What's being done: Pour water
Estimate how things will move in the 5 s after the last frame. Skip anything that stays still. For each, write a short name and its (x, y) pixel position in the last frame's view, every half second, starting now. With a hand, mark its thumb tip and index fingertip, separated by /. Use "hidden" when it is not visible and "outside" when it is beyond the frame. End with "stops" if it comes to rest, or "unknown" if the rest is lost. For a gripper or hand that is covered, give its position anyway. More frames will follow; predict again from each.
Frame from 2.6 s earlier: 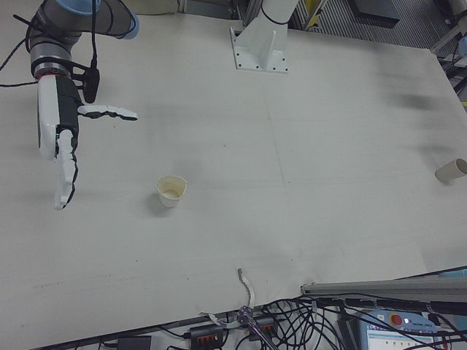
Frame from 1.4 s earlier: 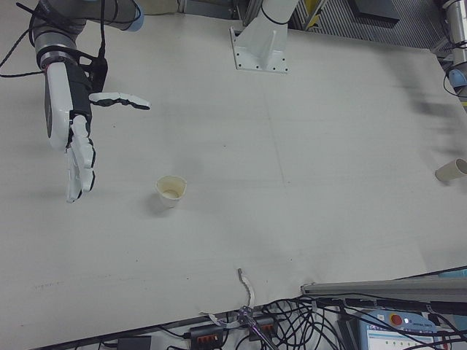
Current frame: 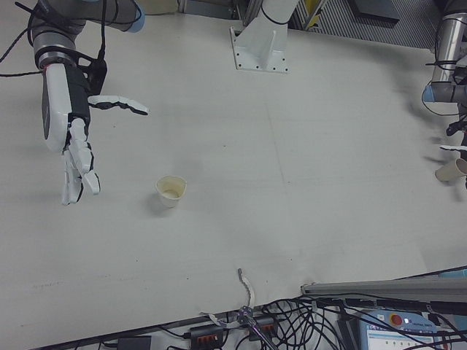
beige paper cup: (452, 171) (452, 171) (452, 171) (451, 170) (450, 168) (449, 166) (449, 166) (449, 166) (450, 164) (453, 158) (457, 153)
left robot hand: (148, 112)/(96, 193) (148, 112)/(95, 195) (148, 111)/(94, 196) (149, 111)/(93, 196) (148, 110)/(92, 197) (148, 109)/(92, 197) (149, 110)/(95, 197) (150, 111)/(98, 196) (150, 111)/(99, 197) (154, 114)/(107, 192) (157, 117)/(115, 188)
right robot hand: (440, 147)/(466, 186) (440, 150)/(464, 189) (439, 153)/(461, 190) (436, 157)/(459, 188) (435, 156)/(456, 181) (433, 155)/(454, 174) (433, 154)/(451, 177) (433, 153)/(448, 179) (433, 154)/(450, 173) (437, 152)/(452, 167) (442, 151)/(455, 161)

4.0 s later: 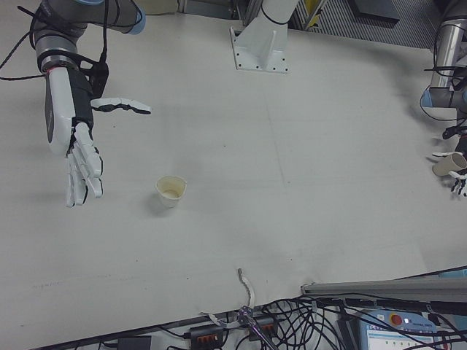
beige paper cup: (449, 164) (453, 158) (457, 153) (460, 148) (459, 147) (458, 146) (459, 143) (459, 140) (460, 137) stops
left robot hand: (150, 111)/(99, 197) (154, 114)/(107, 192) (157, 117)/(115, 188) (162, 123)/(125, 187) (171, 145)/(144, 203) (180, 164)/(163, 217) (183, 159)/(164, 217) (184, 161)/(165, 217) (184, 165)/(166, 216) (185, 170)/(166, 215) (184, 173)/(167, 217)
right robot hand: (433, 154)/(449, 173) (437, 152)/(452, 167) (442, 151)/(455, 161) (445, 149)/(457, 156) (446, 147)/(457, 154) (446, 145)/(458, 152) (447, 142)/(458, 148) (448, 139)/(458, 146) (448, 136)/(459, 144) stops

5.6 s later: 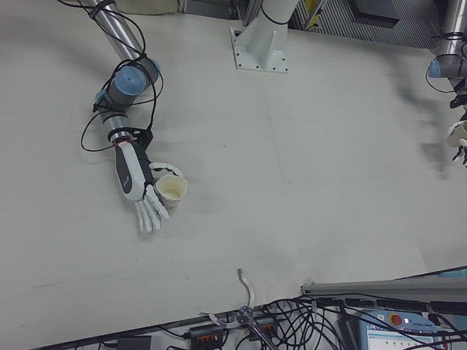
white paper cup: (171, 190) (173, 188) (172, 184) (172, 179) (173, 168) (182, 154) (197, 139) (208, 130) (214, 128) (224, 124) (245, 116)
beige paper cup: (460, 134) (461, 134) (461, 132) (462, 130) (462, 126) (452, 127) (432, 132) (398, 132) (347, 126) (310, 121) (304, 121)
left robot hand: (182, 177)/(168, 219) (186, 173)/(175, 219) (183, 170)/(181, 209) (178, 166)/(188, 195) (177, 156)/(191, 196) (184, 143)/(201, 190) (198, 128)/(219, 178) (209, 118)/(232, 171) (214, 117)/(239, 169) (225, 115)/(251, 164) (247, 108)/(274, 150)
right robot hand: (449, 133)/(460, 141) (449, 133)/(460, 139) (450, 131)/(460, 138) (450, 129)/(461, 136) (451, 125)/(462, 132) (439, 125)/(449, 132) (417, 129)/(425, 136) (382, 129)/(389, 137) (333, 122)/(335, 134) (297, 118)/(297, 132) (291, 117)/(292, 131)

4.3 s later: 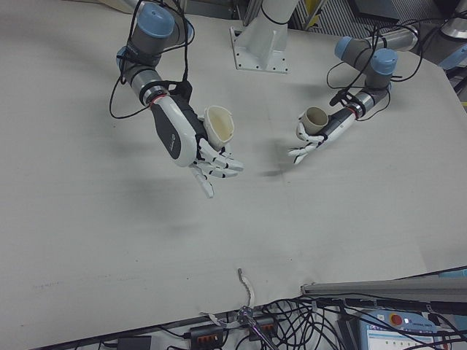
white paper cup: (217, 127) (238, 118) (259, 110) (280, 101) (272, 108) (263, 117) (224, 140) (179, 166) (169, 172) (172, 169) (176, 167)
beige paper cup: (312, 122) (306, 121) (300, 120) (294, 119) (319, 132) (345, 146) (385, 149) (427, 149) (435, 154) (430, 159) (423, 164)
left robot hand: (218, 117)/(243, 168) (240, 110)/(267, 154) (262, 104)/(290, 140) (284, 97)/(314, 126) (274, 101)/(301, 139) (263, 105)/(287, 154) (225, 127)/(245, 174) (181, 151)/(198, 196) (171, 156)/(188, 200) (174, 154)/(192, 197) (176, 152)/(196, 195)
right robot hand: (299, 118)/(299, 132) (293, 117)/(293, 131) (287, 116)/(288, 131) (281, 115)/(282, 130) (305, 128)/(308, 140) (331, 141)/(335, 151) (370, 145)/(376, 155) (411, 147)/(421, 156) (425, 143)/(434, 163) (427, 137)/(436, 172) (434, 131)/(441, 179)

